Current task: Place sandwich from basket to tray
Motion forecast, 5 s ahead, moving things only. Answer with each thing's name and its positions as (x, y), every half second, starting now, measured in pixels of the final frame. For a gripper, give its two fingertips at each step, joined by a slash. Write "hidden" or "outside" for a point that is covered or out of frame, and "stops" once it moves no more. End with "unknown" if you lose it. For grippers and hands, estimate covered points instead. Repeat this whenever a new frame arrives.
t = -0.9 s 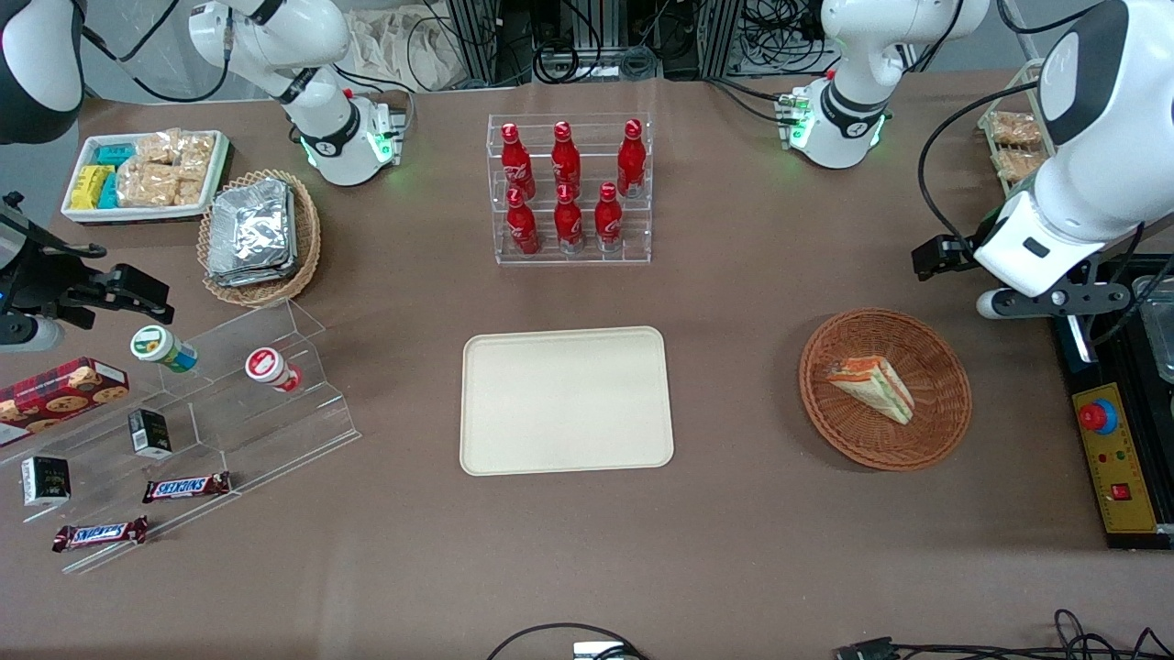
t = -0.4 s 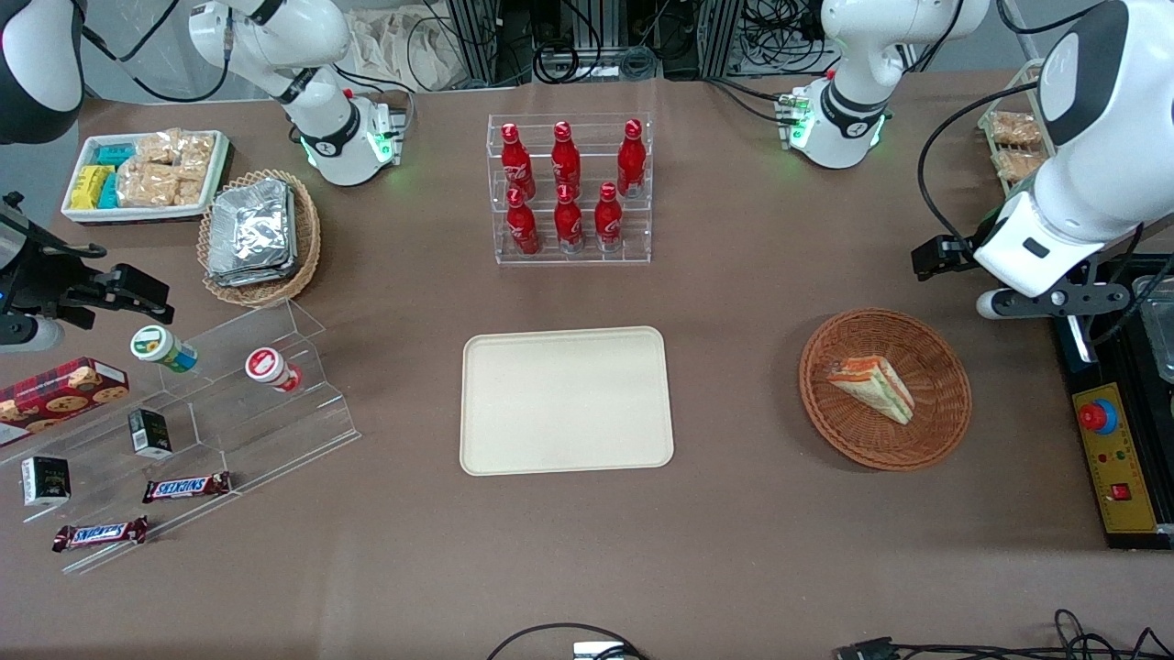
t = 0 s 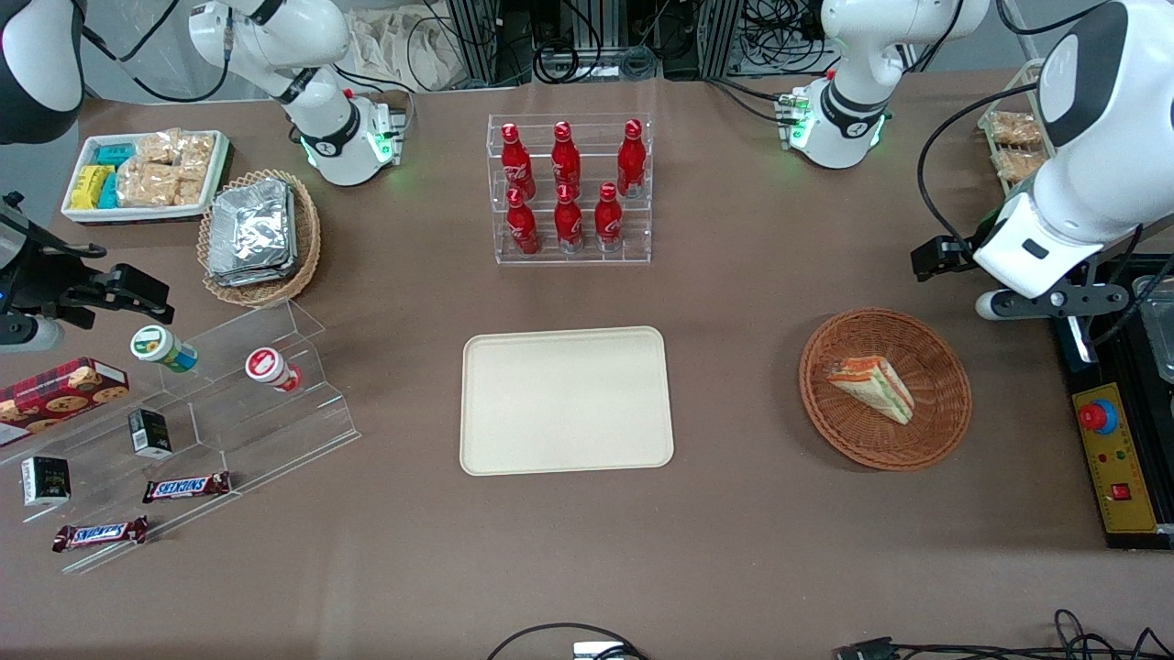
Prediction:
triangular sandwich: (873, 387) (873, 387) (873, 387) (873, 387) (873, 387) (873, 387) (866, 383) (854, 377) (842, 370) (752, 377) (667, 385)
gripper: (922, 276)/(993, 271) (925, 283)/(993, 270) (899, 324)/(949, 289) (903, 371)/(940, 329) (881, 398)/(910, 356) (864, 404)/(888, 363) (861, 395)/(873, 376) (886, 378)/(900, 368) (830, 361)/(841, 359) (709, 358)/(720, 358) (651, 377)/(662, 377)

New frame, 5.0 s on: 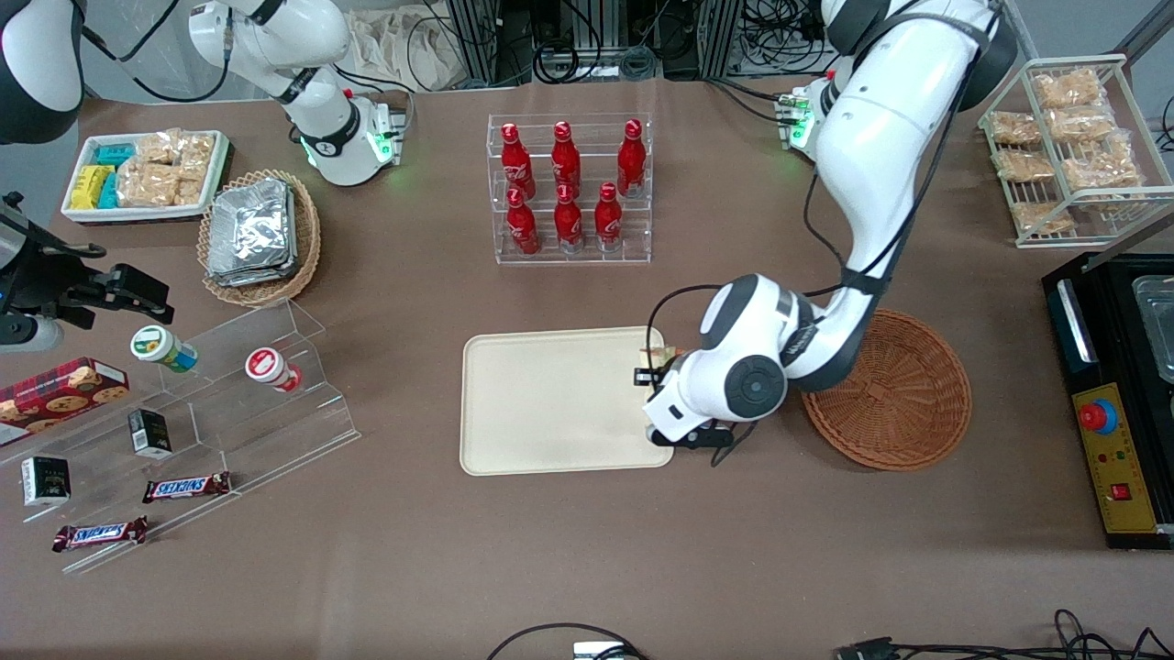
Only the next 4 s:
triangular sandwich: (668, 385) (650, 395) stops
gripper: (652, 377)/(662, 377) (639, 385)/(649, 385) (629, 394)/(670, 396) (664, 389)/(719, 389) (828, 327)/(893, 319) (932, 292)/(1004, 286) (924, 293)/(994, 291) (917, 274)/(986, 273) (919, 273)/(992, 273)

